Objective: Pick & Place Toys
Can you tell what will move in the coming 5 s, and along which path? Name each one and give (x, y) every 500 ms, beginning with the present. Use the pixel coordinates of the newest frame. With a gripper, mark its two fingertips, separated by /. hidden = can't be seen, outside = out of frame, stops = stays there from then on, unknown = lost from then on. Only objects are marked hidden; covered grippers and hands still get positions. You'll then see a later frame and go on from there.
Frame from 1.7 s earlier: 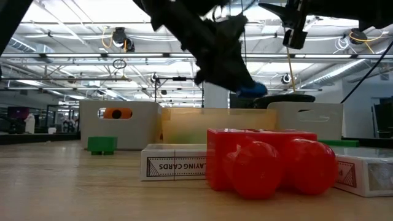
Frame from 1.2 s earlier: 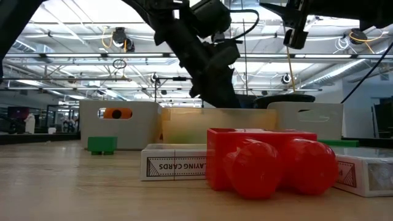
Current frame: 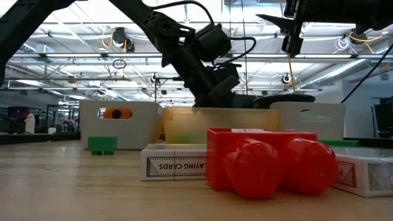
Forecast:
robot's left gripper: (231, 129)/(239, 127) (237, 102)/(243, 95) (237, 14)/(241, 1) outside outside outside outside outside outside outside outside
robot's right gripper: outside/(256, 10) outside/(256, 9) outside/(255, 8) outside outside outside (329, 92)/(337, 104) (316, 123)/(333, 143) (322, 142)/(335, 153) (316, 136)/(323, 143) outside

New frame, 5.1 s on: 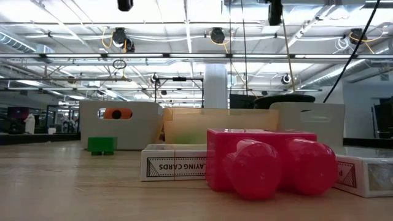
robot's left gripper: outside outside outside outside outside outside outside outside outside outside (229, 60)/(235, 48)

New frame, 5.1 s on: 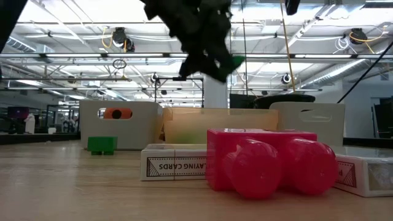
long green toy block: (230, 64) (225, 110) hidden hidden hidden hidden hidden hidden hidden hidden hidden
small green toy block: (102, 145) (102, 145) (102, 145) (102, 145) (102, 145) (102, 145) (102, 145) (102, 145) (102, 145) (104, 138) (110, 120)
translucent orange bin: (222, 128) (222, 128) (221, 128) (217, 128) (214, 128) stops
robot's left gripper: (226, 80)/(232, 70) (213, 121)/(218, 116) (201, 141)/(204, 139) (199, 147)/(202, 145) (199, 115)/(206, 105) (178, 22)/(183, 7) (128, 58)/(130, 46) (102, 110)/(104, 101) (108, 123)/(99, 119) (110, 142)/(100, 144) (105, 146)/(101, 147)

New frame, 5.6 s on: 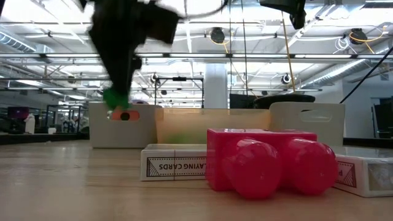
small green toy block: (116, 99) hidden hidden hidden hidden hidden hidden hidden hidden hidden (210, 18)
robot's left gripper: (121, 102)/(118, 97) outside outside outside outside outside outside outside outside outside outside

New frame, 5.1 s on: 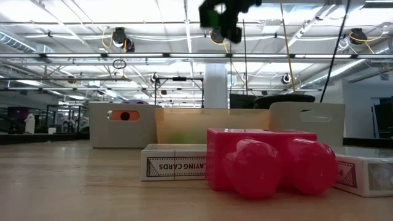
robot's right gripper: (201, 3)/(202, 18) (222, 103)/(223, 105) (221, 122)/(222, 122) (225, 134)/(224, 133) (225, 133)/(224, 133) (221, 113)/(220, 114) (203, 48)/(210, 57) outside/(217, 15) outside outside outside

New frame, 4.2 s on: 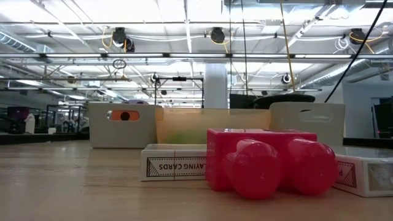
red and white playing card box: (365, 171) (365, 171) (365, 171) (365, 171) (365, 171) (365, 171) (365, 171) (365, 171) (366, 168) (370, 161) (373, 155)
robot's right gripper: outside outside outside outside outside outside (365, 56)/(363, 67) (305, 60)/(310, 74) (295, 130)/(297, 133) (340, 150)/(341, 150) (343, 88)/(343, 88)

